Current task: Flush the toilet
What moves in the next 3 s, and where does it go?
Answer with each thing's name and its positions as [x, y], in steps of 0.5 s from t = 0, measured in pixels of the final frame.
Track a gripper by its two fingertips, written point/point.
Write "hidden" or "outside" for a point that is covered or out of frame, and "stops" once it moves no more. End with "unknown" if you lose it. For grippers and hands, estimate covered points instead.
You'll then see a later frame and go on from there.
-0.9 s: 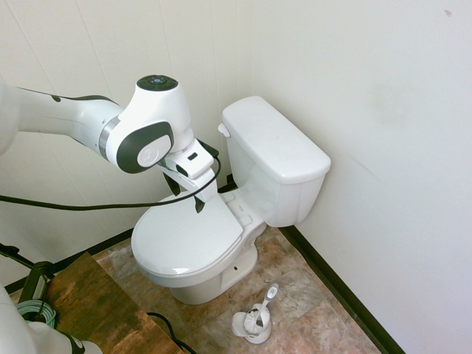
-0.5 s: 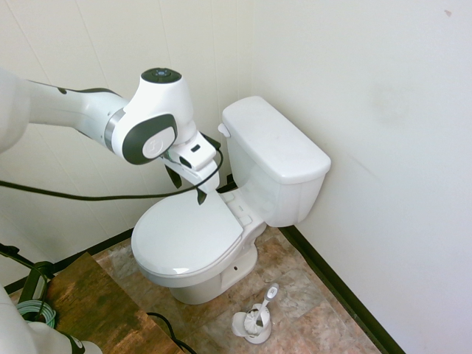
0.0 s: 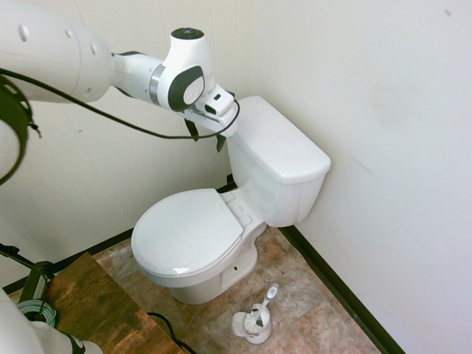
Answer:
robot gripper: [196, 142]/[218, 152] [202, 123]/[224, 133] [206, 123]/[226, 131] [213, 123]/[226, 128] [218, 123]/[223, 124] [220, 128]/[221, 129] [219, 132]/[221, 133]

